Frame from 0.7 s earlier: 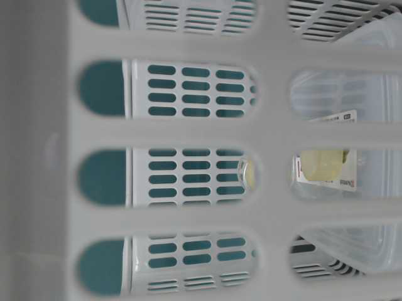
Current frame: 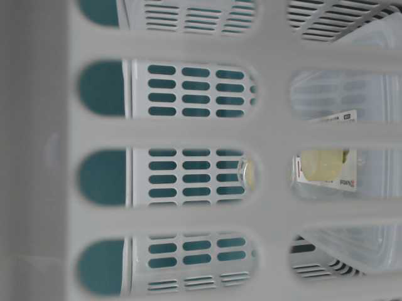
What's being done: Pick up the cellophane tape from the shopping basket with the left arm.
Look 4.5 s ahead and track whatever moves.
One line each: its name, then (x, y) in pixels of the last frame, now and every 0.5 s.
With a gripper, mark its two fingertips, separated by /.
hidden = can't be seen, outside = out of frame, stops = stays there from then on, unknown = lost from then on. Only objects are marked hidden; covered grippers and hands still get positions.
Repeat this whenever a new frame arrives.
yellowish cellophane tape roll: (322, 161) (322, 161) (322, 161) (322, 161) (281, 160) (230, 159) (172, 158) (83, 160) (84, 160) (86, 158)
black robot gripper: outside (114, 229)/(109, 224) (189, 179)/(186, 169) (300, 157)/(290, 150) (287, 153)/(275, 148) (243, 151)/(233, 146) (190, 148)/(181, 144) (99, 144)/(93, 141) (99, 143)/(94, 140) (102, 142)/(96, 138)

